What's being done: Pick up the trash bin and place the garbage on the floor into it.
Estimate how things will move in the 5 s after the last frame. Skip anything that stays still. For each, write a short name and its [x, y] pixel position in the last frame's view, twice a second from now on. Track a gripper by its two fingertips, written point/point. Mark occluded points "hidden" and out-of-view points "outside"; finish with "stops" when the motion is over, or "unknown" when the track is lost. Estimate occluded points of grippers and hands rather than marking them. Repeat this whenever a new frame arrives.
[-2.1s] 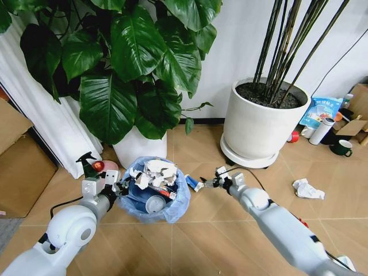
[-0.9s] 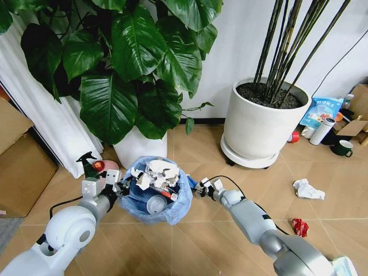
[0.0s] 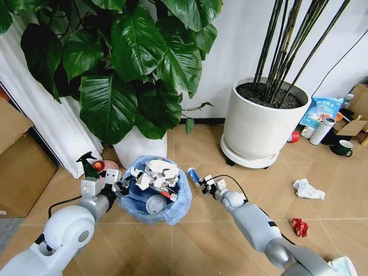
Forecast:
blue and white tube: [195, 178] [190, 157] [181, 143] [164, 153] [159, 167] hidden hidden [151, 194] [151, 195] [152, 195] [154, 197]
light blue face mask: [342, 269] hidden hidden hidden hidden hidden hidden hidden hidden [342, 269] [319, 270]
crumpled white tissue: [308, 190] [308, 190] [308, 190] [308, 190] [308, 190] [308, 190] [308, 190] [308, 190] [308, 190] [308, 190] [292, 190]
robot's right gripper: [199, 181]/[199, 181] [200, 152]/[200, 152] [187, 151]/[187, 151] [171, 164]/[171, 164] [165, 176]/[165, 176] [167, 177]/[166, 178] [175, 167]/[165, 177] [204, 140]/[185, 150] [238, 141]/[217, 147] [268, 165]/[245, 168] [276, 164]/[252, 167]

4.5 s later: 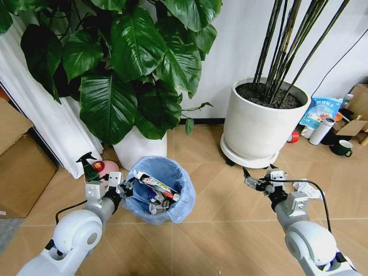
trash bin with blue liner: [158, 190] [160, 192] [162, 194] [163, 196] [165, 197] [168, 198] [169, 199] [168, 199] [168, 199] [166, 199] [164, 199]
blue and white tube: [152, 195] [154, 197] [155, 198] [156, 199] [157, 200] [160, 202] [161, 202] [160, 203] [160, 203] [158, 203] [157, 203]
light blue face mask: [342, 269] [319, 270] [296, 271] [277, 271] [266, 271] [266, 271] [266, 271] [265, 270] [264, 270] [254, 229] [243, 179]
crushed red can: hidden hidden [265, 229] [248, 230] [238, 231] stops
crumpled white tissue: [308, 190] [292, 190] [276, 190] [263, 191] [255, 191] stops
robot's left gripper: [134, 179]/[134, 179] [136, 179]/[136, 179] [136, 183]/[136, 183] [137, 184]/[137, 184] [138, 183]/[138, 183] [143, 186]/[143, 186] stops
robot's right gripper: [268, 165]/[245, 168] [276, 164]/[252, 167] [276, 165]/[252, 168] [277, 166]/[253, 169] [285, 182]/[267, 194] [293, 242]/[279, 259] [277, 255]/[263, 271] [268, 259]/[255, 271] [261, 262]/[256, 267] [263, 251]/[263, 251] [247, 166]/[247, 166]

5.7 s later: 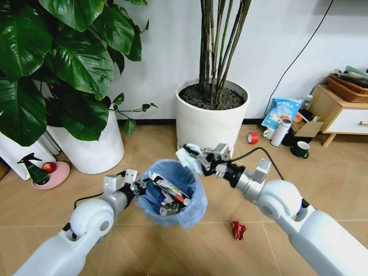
light blue face mask: [191, 158] [183, 173] [179, 176] [176, 175] [172, 174] stops
crushed red can: [238, 231] [238, 231] [238, 231] [238, 231] [238, 231] [238, 231] [238, 231] [238, 230] [238, 224] [237, 205] [213, 195]
robot's right gripper: [186, 148]/[185, 148] [177, 165]/[174, 169] [181, 158]/[170, 174] [209, 139]/[191, 153] [254, 178]/[238, 186] [257, 215]/[242, 224] [247, 221]/[232, 230] [241, 226]/[230, 231] [239, 226]/[233, 229] [246, 189]/[239, 192] [221, 139]/[214, 145]

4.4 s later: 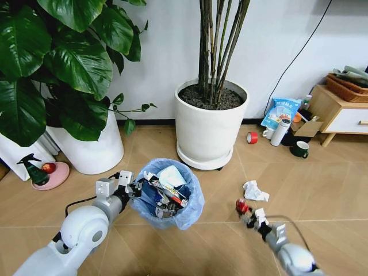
crushed red can: [242, 207] [218, 197] [194, 187] [176, 180] [180, 184] [182, 188] [182, 189] stops
crumpled white tissue: [255, 191] [255, 191] [255, 191] [255, 191] [255, 191] [255, 191] [255, 191] [253, 191] [253, 192] [256, 184] [241, 159]
robot's right gripper: [245, 198]/[238, 201] [231, 147]/[224, 153] [184, 148]/[177, 157] [180, 157]/[168, 174] [210, 138]/[193, 150] [258, 160]/[240, 163] [266, 186]/[250, 188] [257, 187]/[244, 187] [253, 189]/[247, 188] [255, 185]/[255, 185] [240, 150]/[240, 150]

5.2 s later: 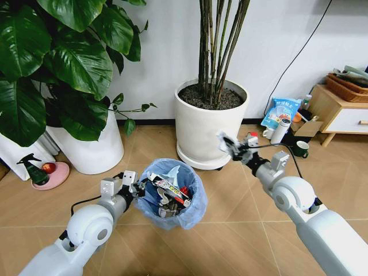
trash bin with blue liner: [171, 194] [172, 192] [172, 191] [171, 190] [170, 189] [169, 189] [163, 188] [158, 194] [157, 197] stops
crumpled white tissue: [228, 144] [181, 156] [175, 162] [175, 168] [175, 172] [173, 171] [166, 169] [160, 173] [159, 177] stops
robot's left gripper: [147, 180]/[147, 180] [149, 178]/[149, 178] [147, 176]/[147, 176] [147, 175]/[147, 175] [147, 175]/[147, 175] [143, 175]/[143, 175] [137, 178]/[137, 178] [131, 185]/[131, 185] [129, 188]/[129, 188] stops
robot's right gripper: [223, 137]/[223, 137] [175, 152]/[175, 152] [163, 169]/[162, 169] [168, 166]/[160, 173] [178, 151]/[163, 164] [201, 138]/[183, 149] [253, 130]/[230, 136] [270, 148]/[245, 150] [279, 157]/[253, 158] [275, 159]/[249, 161] [274, 158]/[248, 160]

